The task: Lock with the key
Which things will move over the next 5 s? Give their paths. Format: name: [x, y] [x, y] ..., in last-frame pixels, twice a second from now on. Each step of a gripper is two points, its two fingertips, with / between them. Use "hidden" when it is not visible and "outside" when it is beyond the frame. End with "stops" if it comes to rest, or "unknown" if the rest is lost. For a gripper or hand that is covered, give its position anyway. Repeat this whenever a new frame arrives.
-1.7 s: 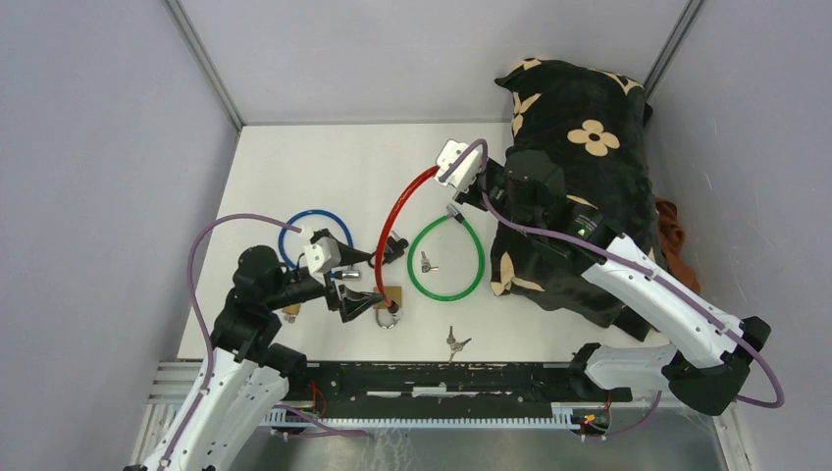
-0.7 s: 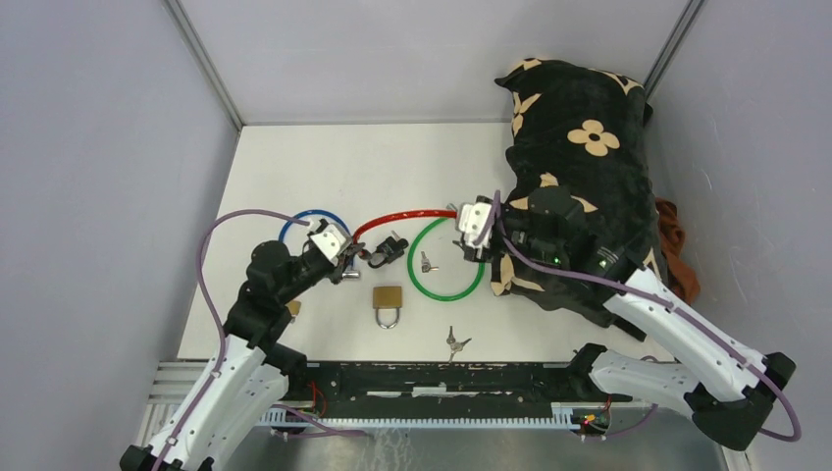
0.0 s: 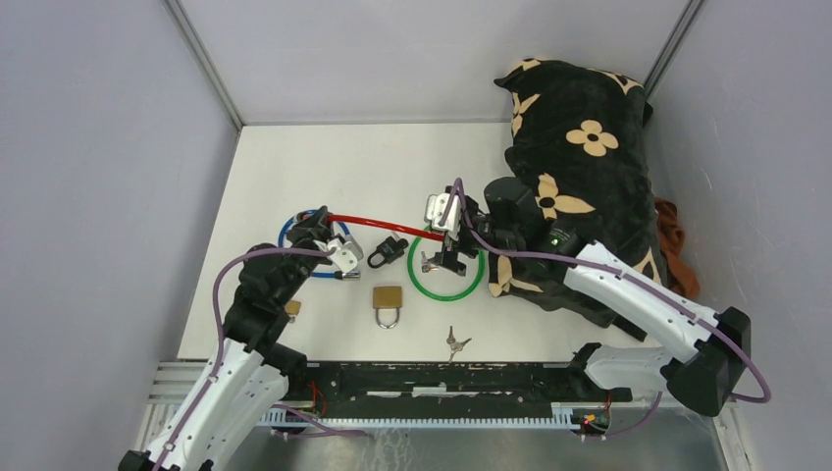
red cable lock: [383, 226] [390, 227] [422, 195] [425, 206] [415, 220] [396, 234] [382, 230] [374, 223] [396, 192] [429, 154] [426, 175]
robot's left gripper: [326, 208]/[329, 210] [349, 231]/[362, 253] [361, 248]/[374, 284] [372, 249]/[379, 285] [386, 264]/[386, 266] [336, 195]/[337, 196] [327, 167]/[328, 168] [326, 167]/[327, 168] [322, 174]/[333, 200] [356, 234]/[366, 279] [355, 211]/[371, 238]
robot's right gripper: [429, 258]/[435, 216] [439, 215]/[439, 211] [451, 173]/[450, 168] [448, 182]/[446, 177] [447, 188]/[446, 184] [461, 250]/[454, 205] [391, 246]/[394, 205] [381, 243]/[385, 223] [399, 196]/[400, 194] [434, 130]/[434, 128] [443, 151]/[443, 149]

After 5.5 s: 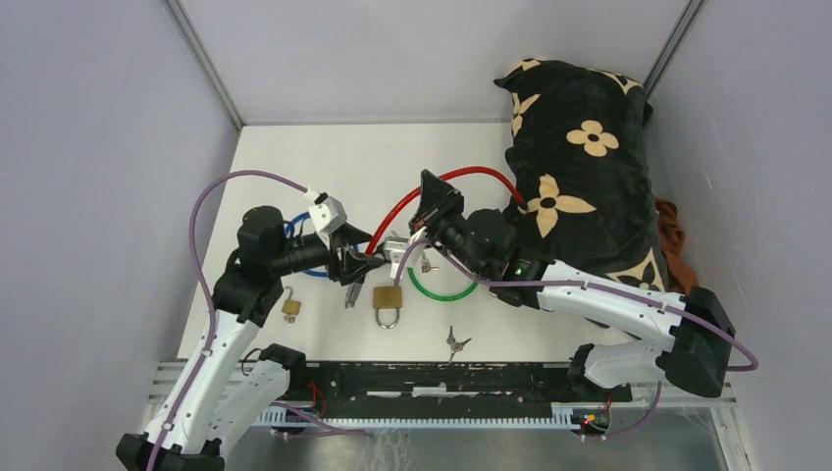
red cable lock: [424, 198] [424, 202] [421, 206] [419, 211] [419, 210] [413, 208] [349, 228] [294, 247] [325, 246] [357, 245] [355, 243]
robot's left gripper: [373, 238]/[383, 260] [377, 259]/[378, 260] [375, 249]/[376, 250] [375, 247]/[375, 248] [373, 243]/[373, 245] [373, 244]/[374, 245] [338, 210]/[339, 211] [249, 257]/[250, 258] [308, 254]/[308, 256] [352, 246]/[352, 247] [354, 248]/[355, 249]
robot's right gripper: [422, 174]/[422, 173] [406, 192]/[405, 188] [464, 187]/[480, 155] [483, 200]/[502, 172] [489, 208]/[510, 179] [494, 208]/[497, 204] [427, 178]/[430, 174] [322, 205]/[323, 197] [371, 234]/[372, 227] [369, 285]/[367, 273] [357, 294]/[353, 270]

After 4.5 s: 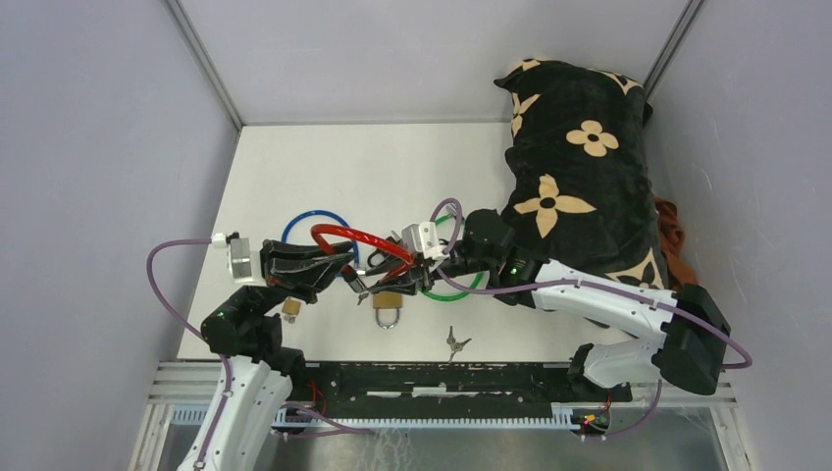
red cable lock: [359, 245] [355, 243] [350, 243] [340, 247] [333, 253] [340, 263] [350, 279] [365, 314] [377, 342] [366, 331] [355, 321]
robot's left gripper: [352, 246]/[353, 247] [354, 248]/[355, 249] [351, 249]/[352, 250] [351, 234]/[357, 245] [341, 228]/[353, 241] [352, 233]/[353, 234] [357, 253]/[358, 256] [368, 288]/[368, 292] [367, 273]/[368, 276] [331, 237]/[334, 239] [361, 237]/[362, 240]
robot's right gripper: [368, 286]/[366, 273] [356, 293]/[352, 269] [347, 284]/[344, 272] [352, 269]/[354, 257] [367, 257]/[370, 246] [365, 262]/[367, 250] [402, 257]/[406, 228] [421, 290]/[421, 255] [425, 301]/[422, 267] [446, 302]/[446, 267] [443, 263]/[450, 223]

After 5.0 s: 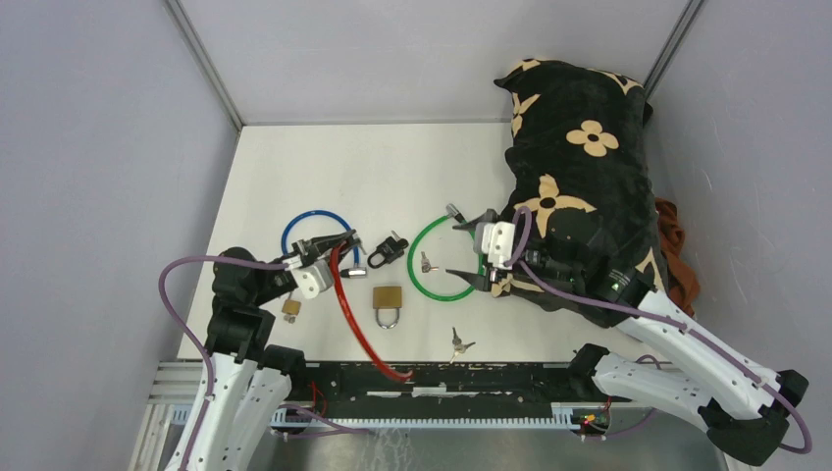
red cable lock: [356, 320] [331, 334] [320, 340] [319, 338] [317, 338] [336, 300] [368, 233] [364, 233] [361, 251] [378, 280] [389, 301]
robot's left gripper: [358, 234]/[360, 237] [377, 265]/[377, 269] [375, 258]/[376, 261] [374, 252]/[374, 256] [374, 251]/[375, 255] [364, 228]/[379, 266] [336, 201]/[360, 219] [357, 202]/[374, 239] [368, 221]/[369, 223] [371, 246]/[371, 249] [372, 257]/[372, 260]
robot's right gripper: [446, 267]/[452, 227] [385, 277]/[379, 237] [362, 269]/[359, 260] [372, 264]/[368, 229] [359, 267]/[358, 258] [397, 246]/[398, 234] [451, 193]/[458, 183] [457, 206]/[463, 196] [441, 246]/[442, 233] [467, 282]/[462, 240] [482, 255]/[492, 213]

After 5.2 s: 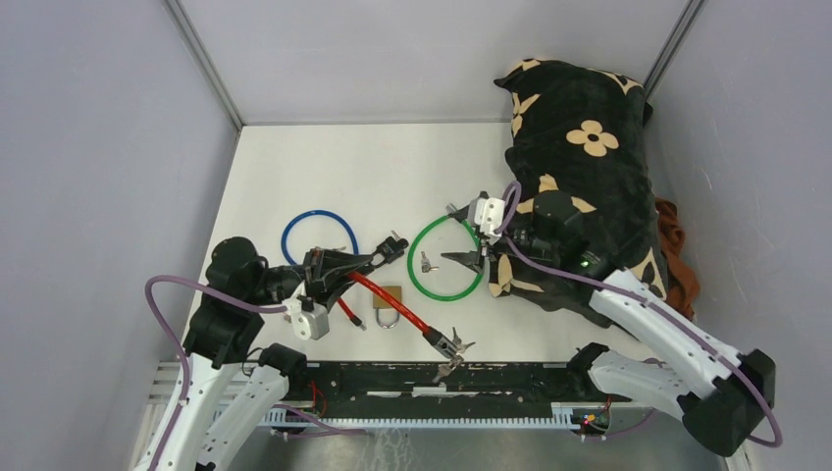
red cable lock: [391, 307] [400, 326] [399, 329] [374, 305] [348, 281] [331, 265] [329, 269] [327, 271] [329, 270] [374, 209] [397, 159]
robot's left gripper: [374, 261]/[374, 265] [376, 267]/[377, 270] [376, 271]/[376, 275] [362, 235]/[363, 238] [347, 243]/[349, 246] [346, 238]/[348, 240] [350, 241]/[352, 243] [350, 239]/[352, 241] [355, 241]/[356, 244] [348, 232]/[362, 252] [356, 215]/[363, 228]
robot's right gripper: [441, 254]/[447, 216] [345, 281]/[345, 244] [316, 270]/[319, 235] [408, 214]/[425, 179] [501, 198]/[531, 168] [420, 224]/[430, 183] [378, 219]/[380, 186] [382, 235]/[380, 202] [385, 233]/[383, 201] [417, 209]/[418, 205] [466, 161]/[467, 159]

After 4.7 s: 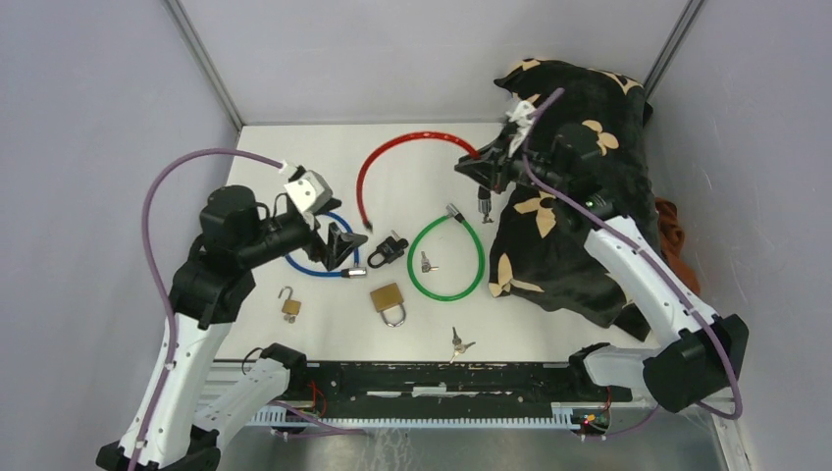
red cable lock: [416, 154] [379, 163] [344, 169] [324, 169] [318, 172] [300, 203] [333, 209] [348, 204] [351, 198] [354, 197] [361, 187]
robot's left gripper: [343, 205]/[367, 236] [378, 217]/[385, 234] [401, 205]/[407, 236] [394, 213]/[399, 227] [397, 218]/[399, 225] [358, 258]/[361, 264] [287, 244]/[287, 252] [282, 186]/[288, 193] [301, 202]/[308, 208] [307, 206]/[314, 211] [306, 208]/[314, 213]
robot's right gripper: [456, 165]/[459, 161] [438, 173]/[438, 169] [374, 193]/[374, 188] [364, 200]/[364, 195] [356, 201]/[356, 196] [425, 185]/[441, 159] [438, 188]/[461, 159] [419, 219]/[430, 183] [411, 229]/[428, 194] [390, 218]/[409, 195] [375, 192]/[377, 190]

